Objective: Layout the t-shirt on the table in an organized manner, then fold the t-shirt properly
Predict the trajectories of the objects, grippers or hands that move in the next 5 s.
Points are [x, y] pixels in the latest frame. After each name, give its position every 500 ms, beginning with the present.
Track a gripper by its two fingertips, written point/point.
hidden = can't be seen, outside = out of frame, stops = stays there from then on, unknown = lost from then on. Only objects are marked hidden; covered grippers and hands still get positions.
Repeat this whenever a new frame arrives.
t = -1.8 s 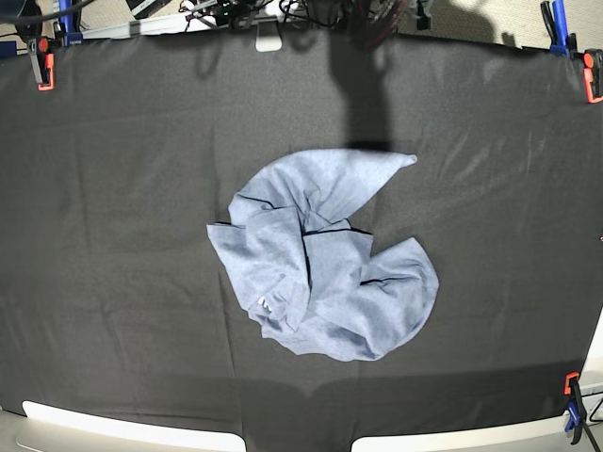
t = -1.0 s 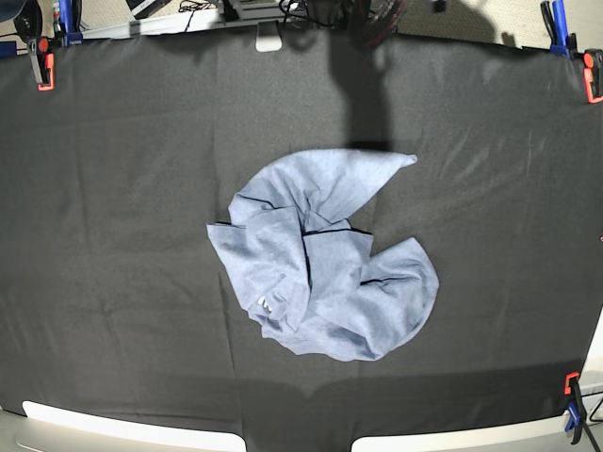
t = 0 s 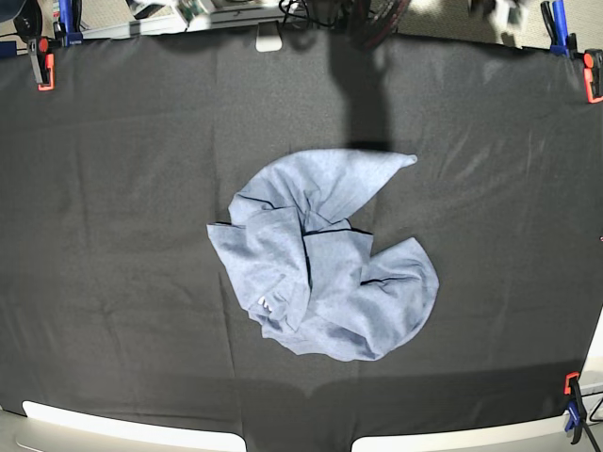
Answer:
blue t-shirt: [323, 258] [323, 258] [323, 258] [323, 258] [322, 259] [368, 231] [371, 229] [371, 229] [371, 229] [369, 230] [326, 238]
robot's left gripper: [483, 23]/[474, 21] [488, 80]/[479, 77] [460, 141]/[450, 137] [399, 172]/[382, 164] [391, 155]/[390, 154] [504, 99]/[504, 99] [493, 96]/[492, 96] [493, 96]/[493, 96] [493, 96]/[493, 96] [493, 96]/[493, 96] [490, 100]/[490, 100]
robot's right gripper: [230, 0]/[223, 5] [235, 100]/[227, 105] [183, 179]/[150, 191] [139, 177]/[106, 185] [138, 177]/[106, 186] [153, 176]/[121, 183] [318, 173]/[288, 196] [386, 198]/[360, 220] [403, 213]/[377, 230] [363, 238]/[360, 240] [241, 253]/[239, 255]

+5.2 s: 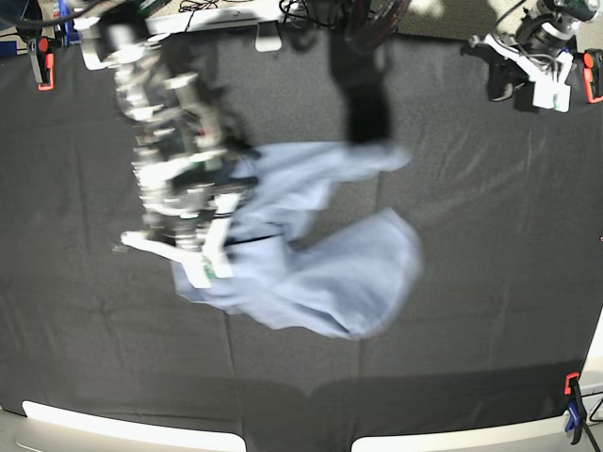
blue t-shirt: [300, 242] [298, 228] [338, 215] [377, 202] [386, 200] [386, 200] [386, 199] [385, 199] [376, 203] stops
robot's left gripper: [494, 97]/[494, 97] [493, 97]/[493, 97] [493, 97]/[492, 97] [496, 106]/[490, 105] [488, 121]/[478, 119] stops
robot's right gripper: [193, 258]/[190, 259] [319, 259]/[316, 261] [458, 209]/[446, 220] [424, 227]/[399, 249] [371, 264]/[351, 284] [392, 262]/[383, 288] [396, 244]/[389, 265] [383, 254]/[383, 254] [253, 235]/[252, 236] [210, 212]/[194, 229] [332, 206]/[318, 242]

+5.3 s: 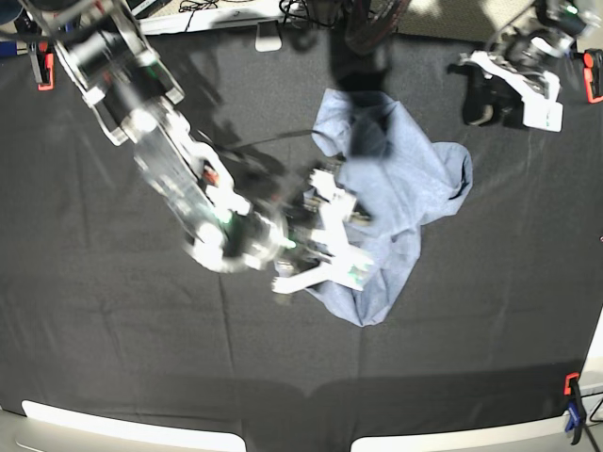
blue t-shirt: [374, 204] [353, 201] [332, 198] [315, 193] [301, 186] [287, 180] [287, 180] [287, 181] [287, 182] [287, 185] [268, 218]
robot's left gripper: [478, 119]/[467, 117] [473, 115]/[462, 113] [473, 115]/[462, 114] [476, 128]/[465, 126] [483, 136]/[472, 134] stops
robot's right gripper: [373, 228]/[358, 262] [348, 215]/[346, 220] [272, 197]/[272, 198] [199, 123]/[198, 124] [198, 128]/[178, 157] [275, 258]/[253, 281] [355, 300]/[335, 317] [344, 279]/[324, 295] [335, 287]/[315, 304] [310, 295]/[309, 296] [155, 383]/[154, 383]

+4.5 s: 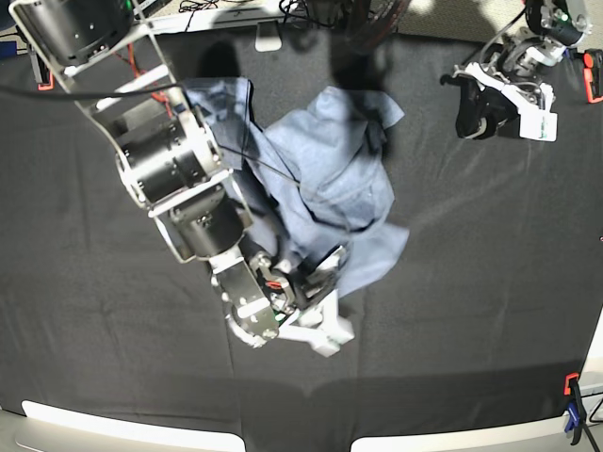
blue t-shirt: [287, 185] [268, 218] [248, 252] stops
robot's left gripper: [479, 134]/[468, 132] [479, 134]/[468, 132] [479, 135]/[469, 134] [453, 166]/[442, 163] [424, 152]/[413, 148] [423, 152]/[413, 148] [423, 146]/[413, 142] [423, 146]/[412, 142] [423, 146]/[412, 142] [412, 140]/[401, 135] [409, 134]/[399, 129]
robot's right gripper: [310, 295]/[309, 296] [155, 383]/[154, 383] [146, 373]/[125, 378] [256, 385]/[237, 394] [330, 271]/[322, 293] [370, 234]/[367, 257] [354, 241]/[347, 261] [392, 239]/[384, 259] [360, 253]/[351, 271] [350, 282]/[349, 284] [350, 254]/[350, 255]

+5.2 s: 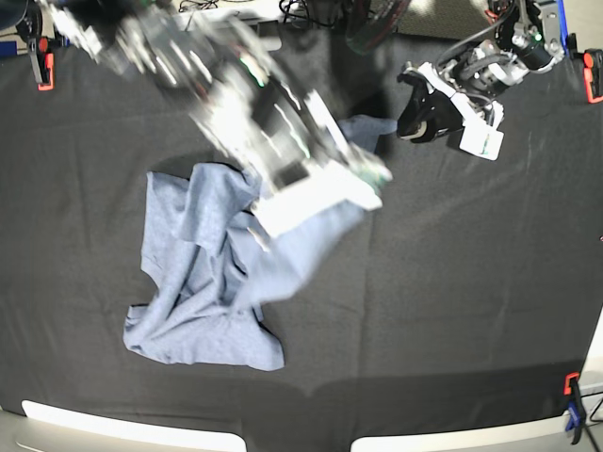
blue t-shirt: [247, 250] [250, 228] [250, 224] [250, 221] [250, 221] [248, 221] [246, 225] [271, 236] [296, 248] [307, 252] [307, 251]
robot's left gripper: [409, 133]/[399, 128] [410, 134]/[400, 129] [414, 165]/[403, 159] [416, 170]/[405, 165] [392, 169]/[382, 163] [378, 177]/[366, 171] [335, 177]/[334, 176] [475, 268]/[473, 268] [521, 274]/[499, 273] [483, 210]/[464, 209] [422, 146]/[402, 147]
robot's right gripper: [330, 201]/[329, 202] [319, 62]/[318, 63] [323, 36]/[316, 54] [303, 90]/[293, 108] [146, 207]/[130, 218] [86, 196]/[70, 202] [88, 192]/[73, 199] [98, 196]/[82, 203] [102, 197]/[86, 203] [104, 200]/[88, 206] [111, 204]/[95, 210]

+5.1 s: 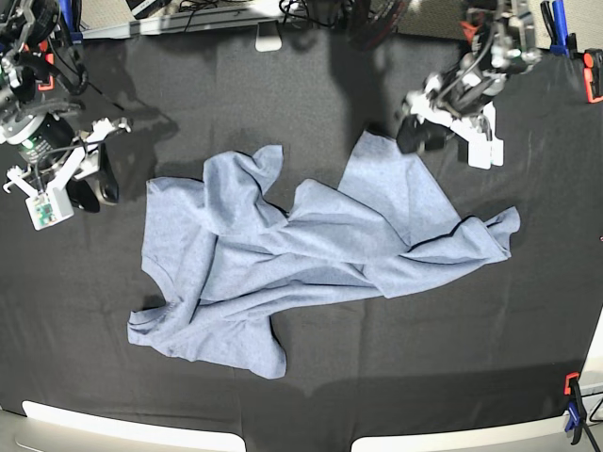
blue t-shirt: [307, 251] [307, 251] [312, 248] [332, 219] [333, 219] [333, 219] [333, 219] [333, 219] [333, 218] [330, 212] [324, 200]
robot's left gripper: [422, 152]/[402, 154] [383, 152]/[362, 153] [446, 130]/[445, 130] [541, 71]/[540, 71] [546, 87]/[545, 87] stops
robot's right gripper: [113, 202]/[97, 209] [114, 202]/[98, 209] [114, 202]/[98, 209] [122, 192]/[103, 202] [214, 134]/[202, 159] [238, 136]/[229, 161] [208, 144]/[208, 144] [216, 113]/[206, 136] [245, 128]/[223, 153] [234, 133]/[233, 133] [203, 47]/[203, 48]

